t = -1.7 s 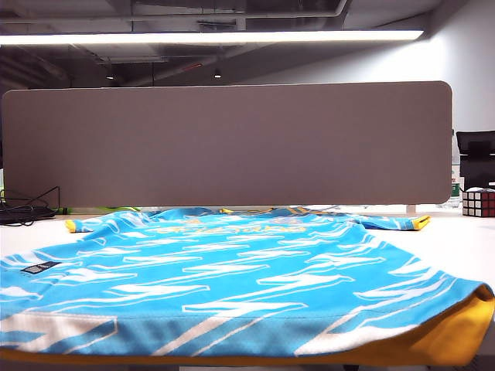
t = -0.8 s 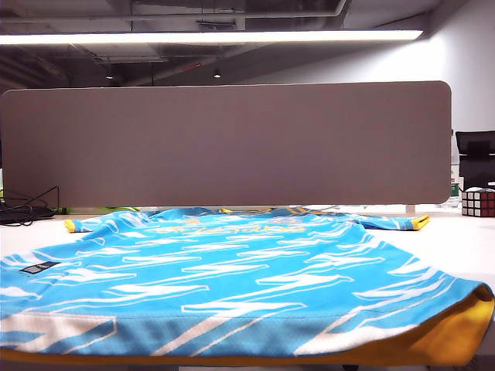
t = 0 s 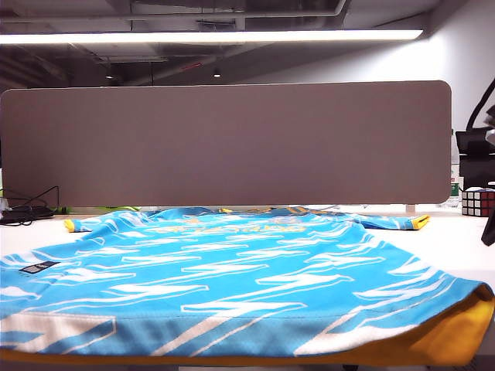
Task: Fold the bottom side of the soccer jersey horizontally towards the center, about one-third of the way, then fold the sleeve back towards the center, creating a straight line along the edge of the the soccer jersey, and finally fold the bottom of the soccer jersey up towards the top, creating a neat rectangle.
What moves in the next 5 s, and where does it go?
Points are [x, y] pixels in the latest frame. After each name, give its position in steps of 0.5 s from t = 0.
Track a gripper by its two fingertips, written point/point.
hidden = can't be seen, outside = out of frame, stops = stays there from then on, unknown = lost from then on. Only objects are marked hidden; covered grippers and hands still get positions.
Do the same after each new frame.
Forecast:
blue soccer jersey: [241, 283] [241, 283] [241, 283] [241, 283] [239, 284] [238, 280] [243, 243] [234, 219] [238, 234] [240, 246] [240, 247]
robot's left gripper: outside outside outside outside/[11, 272] outside outside outside [25, 102]/[27, 101] [99, 191]/[99, 190] [67, 205]/[89, 181] [5, 232]/[42, 208]
robot's right gripper: [490, 242]/outside [469, 258]/outside [443, 265]/[487, 299] [409, 270]/[449, 304] [432, 296]/[439, 301] [442, 243]/[444, 245] outside [411, 95]/[412, 97] [355, 162]/[356, 163] [426, 168]/[443, 179] [476, 191]/outside

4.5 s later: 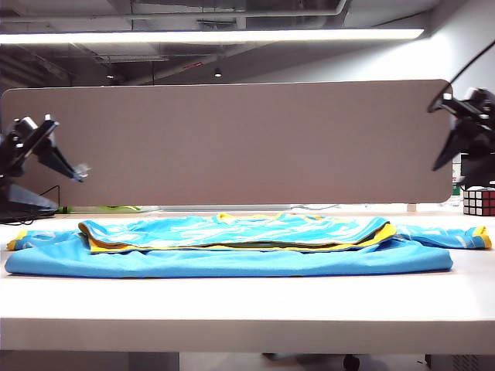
blue soccer jersey: [240, 247] [240, 247] [240, 247] [237, 245] [231, 238] [232, 244] [231, 247] [230, 247] [230, 247] [230, 247] [238, 247]
robot's left gripper: [61, 206]/[84, 182] [4, 233]/[43, 209] [18, 246]/[53, 224] [63, 241]/[67, 238] [125, 159]/[127, 158] [159, 217]/[166, 215] [90, 176]/[125, 171] outside/[34, 209] outside/[39, 239] [12, 277]/[58, 240] [61, 283]/[80, 262]
robot's right gripper: [432, 169]/[452, 182] [476, 196]/outside [457, 235]/[481, 253] [438, 246]/[439, 247] [378, 176]/[379, 177] [306, 204]/[312, 207] [345, 155]/[368, 169] [411, 183]/[445, 202] [414, 229]/[457, 261] [395, 241]/[433, 274] [398, 244]/[430, 273]

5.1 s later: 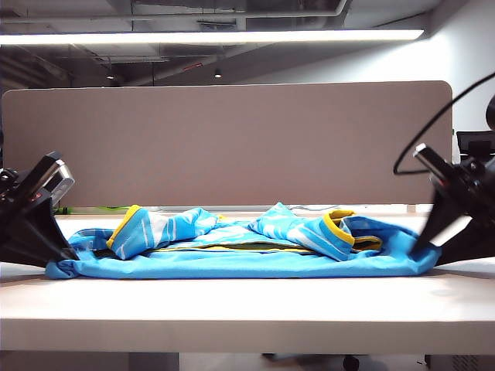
blue soccer jersey: [240, 247] [231, 235] [232, 180] [228, 193] [238, 212] [244, 224] stops
robot's left gripper: [70, 280]/[72, 277] [37, 238]/[39, 236] outside [50, 144]/[51, 143] [118, 176]/[120, 175] [106, 128]/[132, 114] [101, 29]/[103, 28] outside outside outside outside
robot's right gripper: [410, 258]/[426, 271] [427, 232]/[428, 233] [478, 103]/[479, 104] [413, 134]/[414, 135] [363, 181]/[364, 181] [362, 132]/[376, 149] [396, 21]/[396, 22] [476, 12]/[477, 12] outside outside outside

